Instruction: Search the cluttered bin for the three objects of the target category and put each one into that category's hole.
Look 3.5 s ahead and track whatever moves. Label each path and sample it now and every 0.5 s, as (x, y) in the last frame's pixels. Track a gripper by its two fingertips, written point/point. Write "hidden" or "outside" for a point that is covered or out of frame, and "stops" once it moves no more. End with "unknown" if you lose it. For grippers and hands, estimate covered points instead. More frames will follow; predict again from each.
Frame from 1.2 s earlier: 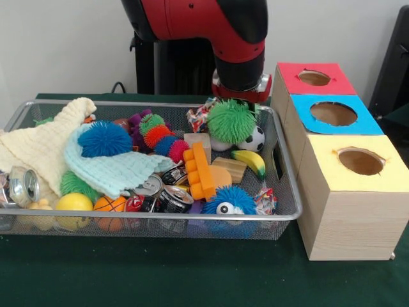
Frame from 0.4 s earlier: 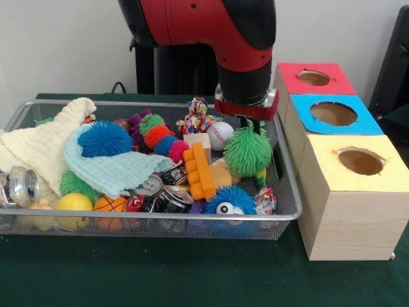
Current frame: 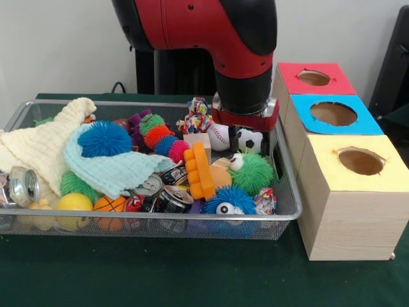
gripper: (257, 155)/(234, 151) (237, 155)/(214, 149) (207, 160)/(182, 153) (159, 157)/(136, 149) (123, 156)/(102, 146) (111, 163)/(88, 153) (99, 164)/(77, 154) (86, 159)/(64, 148)

